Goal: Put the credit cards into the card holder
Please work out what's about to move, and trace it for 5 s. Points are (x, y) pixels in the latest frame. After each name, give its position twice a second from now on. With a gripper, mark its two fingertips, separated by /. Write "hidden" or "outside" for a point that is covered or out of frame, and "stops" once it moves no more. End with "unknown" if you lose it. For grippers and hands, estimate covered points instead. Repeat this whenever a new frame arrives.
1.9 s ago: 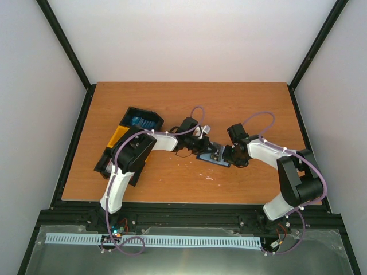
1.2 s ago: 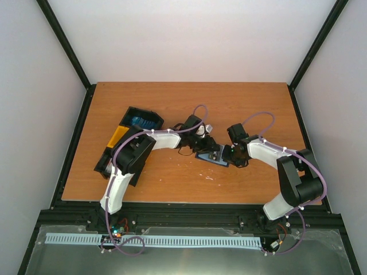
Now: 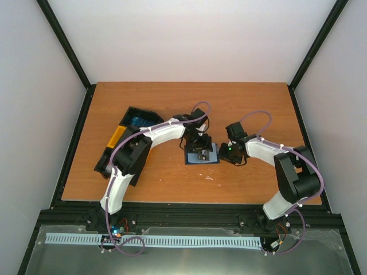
blue card holder: (202, 154) (196, 155) (192, 156) (189, 156) stops
black printed credit card: (204, 153) (198, 154) (194, 154) (191, 155) (193, 154) stops
robot's left gripper: (200, 153)/(212, 151) (191, 154)/(208, 152) (187, 155)/(204, 154) (185, 153)/(202, 152) (184, 156)/(200, 155) (189, 157)/(201, 156) (189, 159)/(200, 156) (181, 151)/(193, 147) (141, 134)/(152, 131) (124, 145)/(138, 142) (124, 147)/(136, 143)
robot's right gripper: (220, 157)/(224, 159) (217, 156)/(221, 157) (213, 157)/(217, 158) (209, 157)/(214, 158) (207, 157)/(212, 158) (204, 158)/(208, 159) (205, 158)/(208, 158) (209, 154)/(212, 155) (211, 146)/(215, 147) (219, 149)/(223, 149) (224, 145)/(227, 146)

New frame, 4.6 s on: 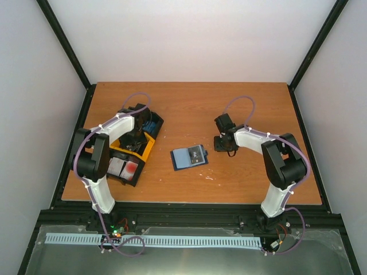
dark credit card with magnetic stripe: (131, 144) (130, 143) (130, 143) (129, 143) (128, 143) (128, 143) (128, 141) (127, 129) (153, 103) (171, 94) (174, 97)
robot's left gripper: (124, 147)/(138, 143) (124, 146)/(135, 143) (125, 145)/(133, 143) (127, 141)/(127, 140) (124, 140)/(125, 140) (121, 145)/(125, 144) (120, 142)/(120, 142) (119, 132)/(120, 132) (154, 97)/(154, 97) (171, 100)/(171, 100) (171, 101)/(171, 101)
robot's right gripper: (220, 147)/(224, 147) (224, 145)/(228, 145) (224, 145)/(228, 145) (224, 145)/(228, 145) (224, 145)/(228, 145) (224, 145)/(228, 145) (224, 145)/(228, 145) (224, 140)/(228, 141) (198, 113)/(204, 116) (177, 93)/(178, 95) (179, 96)/(179, 97)

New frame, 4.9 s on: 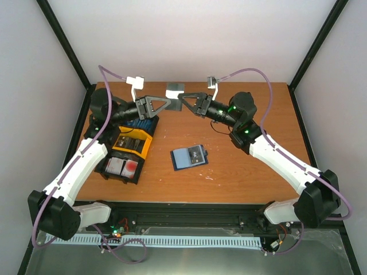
dark credit card with magnetic stripe: (174, 97) (174, 96) (199, 126) (198, 147) (194, 152) (193, 152) (197, 151) (198, 152) (197, 153) stops
robot's left gripper: (171, 101)/(171, 101) (171, 100)/(171, 101) (161, 131)/(170, 127) (170, 157)/(176, 156) (172, 161)/(176, 161) (174, 159)/(175, 159) (173, 159)/(174, 159) (175, 156)/(179, 156) stops
robot's right gripper: (179, 96)/(179, 97) (179, 96)/(179, 96) (205, 121)/(205, 121) (201, 146)/(201, 146) (194, 150)/(195, 150) (194, 150)/(194, 150) (199, 149)/(199, 149) (200, 150)/(200, 150) (198, 152)/(199, 152) stops

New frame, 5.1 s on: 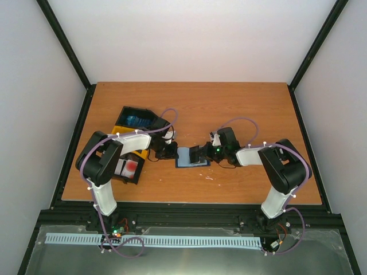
dark credit card with magnetic stripe: (194, 155) (195, 156) (194, 157) (193, 156) (192, 156) (194, 156) (196, 156) (192, 155) (187, 155) stops
robot's left gripper: (177, 158)/(178, 158) (177, 158)/(178, 158) (177, 158)/(178, 158) (177, 158)/(178, 158) (175, 157)/(177, 157) (171, 156)/(175, 156) (173, 156)/(178, 156) (175, 159)/(177, 159) (175, 158)/(178, 158) (174, 157)/(178, 157) (170, 154)/(181, 151)
robot's right gripper: (196, 153)/(197, 153) (198, 156)/(199, 157) (196, 155)/(196, 155) (193, 154)/(193, 154) (189, 153)/(194, 156) (194, 151)/(202, 154) (195, 153)/(203, 155) (189, 153)/(197, 155) (185, 151)/(192, 153) (187, 146)/(195, 148) (212, 146)/(220, 147)

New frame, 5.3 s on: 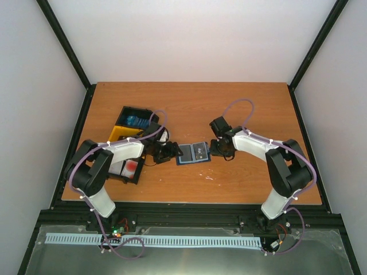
blue card holder: (193, 154) (195, 153) (197, 150) (198, 148) (198, 147) stops
dark credit card with magnetic stripe: (186, 154) (188, 153) (192, 149) hidden hidden hidden hidden hidden hidden hidden hidden
robot's left gripper: (170, 159)/(182, 154) (177, 159)/(188, 152) (181, 157)/(191, 150) (190, 151)/(197, 145) (193, 149)/(199, 145) (193, 146)/(199, 143) (192, 145)/(198, 143) (198, 145)/(206, 143) (195, 146)/(202, 146) (190, 146)/(198, 145) (188, 147)/(197, 147)
robot's right gripper: (214, 152)/(221, 153) (210, 156)/(217, 156) (208, 155)/(214, 155) (204, 154)/(209, 155) (204, 153)/(209, 154) (206, 146)/(210, 146) (203, 142)/(207, 141) (209, 142)/(214, 142) (210, 146)/(214, 146) (206, 143)/(211, 143) (204, 149)/(206, 150)

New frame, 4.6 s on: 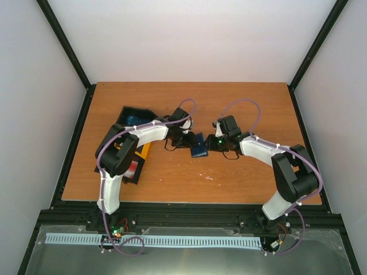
blue card holder: (199, 145) (198, 145) (194, 144) (193, 144) (194, 144) (193, 128) (196, 122) (194, 123) (193, 123) (192, 123) (201, 145)
robot's left gripper: (189, 147)/(197, 146) (188, 147)/(198, 146) (186, 151)/(195, 147) (189, 151)/(193, 147) (190, 148)/(192, 147) (190, 133)/(191, 132) (191, 126)/(191, 125) (190, 127)/(190, 126) (190, 126)/(190, 125) (189, 127)/(189, 125) (198, 150)/(199, 149)
robot's right gripper: (204, 144)/(209, 145) (204, 150)/(205, 150) (200, 150)/(200, 150) (199, 151)/(199, 151) (199, 151)/(199, 151) (210, 134)/(215, 135) (212, 128)/(219, 124) (205, 128)/(212, 124) (197, 130)/(203, 126) (208, 120)/(216, 118) (220, 144)/(229, 149)

